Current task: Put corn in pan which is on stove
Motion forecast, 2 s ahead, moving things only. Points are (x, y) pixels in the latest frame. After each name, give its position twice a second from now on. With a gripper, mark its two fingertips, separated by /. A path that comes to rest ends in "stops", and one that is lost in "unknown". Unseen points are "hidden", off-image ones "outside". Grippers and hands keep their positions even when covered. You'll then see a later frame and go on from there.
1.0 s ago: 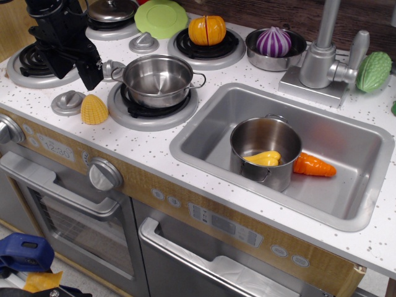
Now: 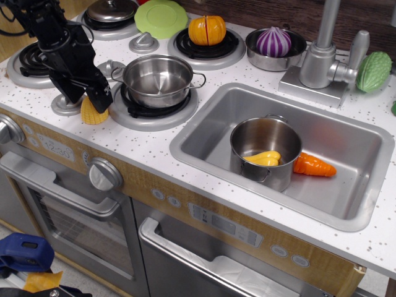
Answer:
yellow toy corn: (94, 110) (90, 112) (84, 85) (117, 48) (147, 46)
black robot gripper: (74, 102)/(102, 112) (75, 111)/(99, 120) (70, 85)/(95, 95) (102, 48)/(129, 60) (132, 48)/(157, 58)

